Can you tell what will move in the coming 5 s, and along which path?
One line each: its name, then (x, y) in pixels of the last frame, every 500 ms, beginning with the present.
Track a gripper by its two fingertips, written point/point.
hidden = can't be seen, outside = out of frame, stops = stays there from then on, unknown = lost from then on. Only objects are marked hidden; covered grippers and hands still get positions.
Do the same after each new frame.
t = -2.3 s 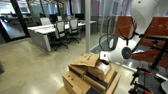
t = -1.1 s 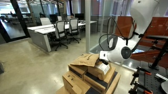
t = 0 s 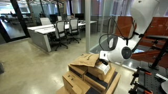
brown paper mailer: (86, 60) (86, 60) (86, 60) (87, 61) (89, 61) stops
black and clear plastic packet: (94, 61) (94, 61) (95, 61) (96, 61) (99, 61) stops
gripper: (99, 60)/(99, 61) (99, 60)/(99, 61) (100, 60)/(100, 61) (101, 60)/(101, 60) (106, 61)/(106, 61) (108, 59)/(108, 59) (105, 59)/(105, 59) (105, 59)/(105, 59) stops

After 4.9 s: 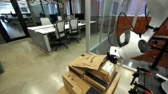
brown paper mailer: (89, 62) (89, 62) (89, 62) (89, 62) (89, 62) (89, 62) (89, 62) (89, 62) (88, 61) (87, 61) (83, 62)
black and clear plastic packet: (99, 61) (99, 61) (98, 61) (98, 61) (98, 61) (98, 61) (99, 61) (99, 61) (98, 60) (96, 61) (91, 62)
gripper: (106, 59)/(106, 60) (106, 59)/(106, 59) (105, 59)/(105, 59) (105, 59)/(105, 59) (105, 59)/(105, 59) (105, 59)/(105, 59) (107, 59)/(107, 59) (108, 58)/(108, 58) (103, 57)/(103, 57) (99, 57)/(100, 57) (96, 59)/(96, 59)

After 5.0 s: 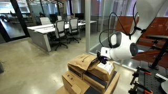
black and clear plastic packet: (91, 62) (97, 61) (97, 61) (96, 60) (96, 60) (96, 60) (98, 60) (98, 60) (98, 60) (97, 60) (96, 60)
small cardboard box with white label: (101, 70) (104, 70) (104, 70) stops
gripper: (96, 59)/(96, 59) (105, 59)/(105, 60) (104, 58)/(104, 58) (106, 58)/(106, 58) (104, 56)/(104, 56) (105, 57)/(105, 57) (106, 57)/(106, 57) (106, 56)/(106, 56) (106, 56)/(106, 56) (105, 55)/(105, 55) (104, 55)/(104, 55)

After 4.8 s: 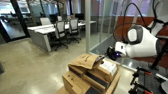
gripper: (104, 55)/(104, 55) (104, 55)/(104, 55) (104, 55)/(104, 55) (106, 54)/(106, 54) (105, 54)/(105, 54) (105, 54)/(105, 54) (105, 53)/(105, 53) (105, 53)/(105, 53) (105, 53)/(105, 53) (105, 51)/(105, 51) (104, 50)/(105, 50)

